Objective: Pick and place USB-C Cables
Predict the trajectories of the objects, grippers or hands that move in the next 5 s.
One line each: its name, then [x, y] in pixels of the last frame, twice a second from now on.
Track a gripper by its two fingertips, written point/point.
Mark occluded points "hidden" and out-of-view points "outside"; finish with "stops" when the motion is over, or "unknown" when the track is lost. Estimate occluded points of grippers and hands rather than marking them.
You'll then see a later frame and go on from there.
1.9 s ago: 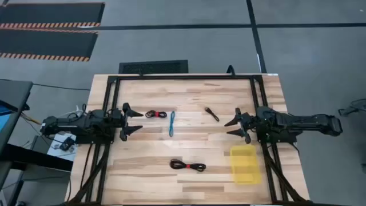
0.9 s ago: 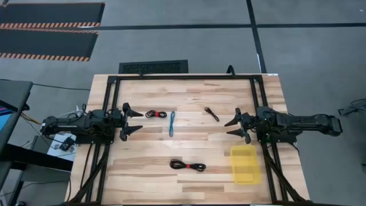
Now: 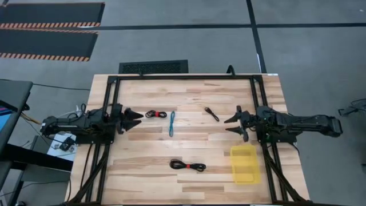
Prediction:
thin black cable: [212, 114] [212, 114] [212, 114] [212, 114] [212, 114] [212, 114] [212, 114] [212, 114] [212, 114] [213, 113] [222, 109]
robot's left gripper: [143, 116]/[141, 121] [141, 108]/[140, 108] [139, 105]/[134, 105] [142, 108]/[140, 109] [148, 114]/[150, 118] [148, 112]/[150, 117] [151, 113]/[153, 116] [155, 113]/[159, 116] stops
robot's right gripper: [225, 130]/[224, 123] [224, 126]/[224, 120] [224, 118]/[224, 117] [232, 99]/[229, 98] [213, 100]/[218, 98] [205, 105]/[210, 101] [217, 115]/[223, 111] [211, 118]/[217, 111] [209, 120]/[213, 114] [212, 116]/[212, 115] [221, 110]/[221, 110]

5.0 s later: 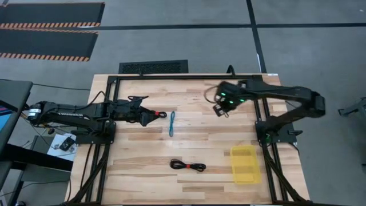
thin black cable: [222, 109] hidden hidden hidden hidden hidden [239, 171] stops
long black cable bundle with red strap: [188, 165] [188, 165] [188, 165] [188, 165] [188, 165] [188, 165] [188, 165] [188, 165] [188, 165] [188, 162] [210, 142]
robot's right gripper: [221, 110]/[221, 110] [242, 131]/[242, 131] [248, 161]/[249, 161] [243, 168]/[244, 167] [239, 168]/[242, 167] [224, 161]/[231, 158] [194, 159]/[195, 152] [188, 169]/[188, 158] [189, 174]/[189, 163] [191, 165]/[191, 165] [211, 145]/[212, 144]

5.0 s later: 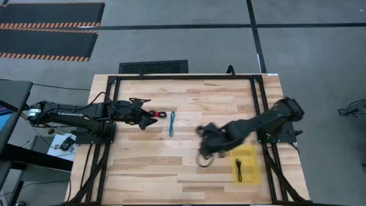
long black cable bundle with red strap: [210, 142] [242, 156] [243, 157] stops
short black cable bundle with red strap: [156, 114] [156, 114] [156, 114] [156, 114] [156, 114] [156, 114] [157, 113] [160, 110] [158, 105] [162, 111] [169, 116]
robot's left gripper: [154, 116]/[158, 120] [154, 115]/[158, 118] [153, 116]/[158, 119] [153, 115]/[158, 118] [153, 115]/[157, 119] [150, 110]/[154, 118] [153, 114]/[155, 120] [158, 114]/[158, 114] [157, 109]/[157, 109] [163, 118]/[163, 118] [170, 123]/[170, 123]
robot's right gripper: [211, 145]/[212, 144] [244, 154]/[245, 154] [245, 164]/[247, 164] [240, 160]/[244, 159] [226, 153]/[234, 151] [201, 137]/[207, 133] [200, 137]/[206, 133] [197, 138]/[203, 134] [173, 124]/[178, 118] [167, 118]/[171, 110] [165, 117]/[169, 110]

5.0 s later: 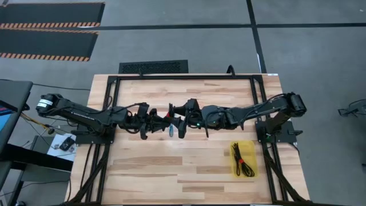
short black cable bundle with red strap: [169, 116] [172, 115] [224, 122] hidden hidden hidden hidden hidden hidden hidden hidden
robot's left gripper: [170, 123]/[170, 123] [171, 123]/[171, 124] [171, 127]/[171, 131] [169, 125]/[171, 128] [167, 120]/[170, 123] [164, 118]/[168, 121] [164, 117]/[167, 120] [166, 119]/[170, 121] [169, 122]/[173, 124] [172, 122]/[175, 124] [175, 126]/[175, 126]
robot's right gripper: [165, 117]/[169, 110] [168, 114]/[169, 113] [219, 125]/[220, 124] [247, 150]/[248, 149] [245, 157]/[246, 157] [245, 156]/[247, 155] [242, 156]/[248, 154] [236, 156]/[243, 154] [233, 156]/[240, 154] [231, 154]/[238, 153] [228, 153]/[234, 151]

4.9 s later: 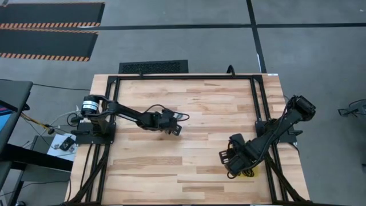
blue cable: [174, 123] [173, 126] [166, 127] [162, 129] [163, 130] [166, 128] [170, 126] [175, 123] [180, 119] [190, 115] [217, 117]
robot's left gripper: [174, 124]/[174, 125] [174, 126]/[174, 126] [166, 125]/[166, 125] [163, 130]/[163, 130] [163, 129]/[163, 129] [167, 125]/[167, 125] [170, 126]/[170, 126] [175, 123]/[175, 123] [175, 122]/[175, 123] [171, 120]/[173, 125] [162, 118]/[165, 123]
robot's right gripper: [230, 153]/[236, 152] [219, 151]/[225, 149] [189, 145]/[194, 141] [172, 130]/[174, 124] [175, 130]/[174, 122] [174, 129]/[174, 120] [172, 123]/[172, 116] [170, 119]/[170, 119] [171, 116]/[171, 116] [186, 107]/[186, 107] [213, 110]/[213, 110]

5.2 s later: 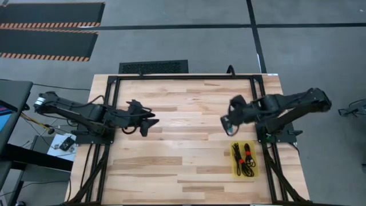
blue cable: [229, 124] [241, 150] [244, 160] stops
robot's left gripper: [156, 115]/[159, 120] [153, 113]/[157, 117] [153, 114]/[157, 118] [153, 115]/[157, 119] [146, 110]/[148, 114] [128, 100]/[127, 107] [125, 106]/[122, 113] [127, 117]/[122, 125] [126, 115]/[122, 123] [131, 116]/[128, 123] [140, 120]/[138, 126]
robot's right gripper: [225, 117]/[225, 117] [242, 142]/[242, 142] [241, 152]/[241, 152] [242, 153]/[243, 153] [237, 149]/[245, 147] [229, 115]/[235, 108] [246, 104]/[249, 99] [237, 131]/[238, 126] [238, 122]/[235, 108] [233, 113]/[231, 103] [237, 116]/[235, 108]

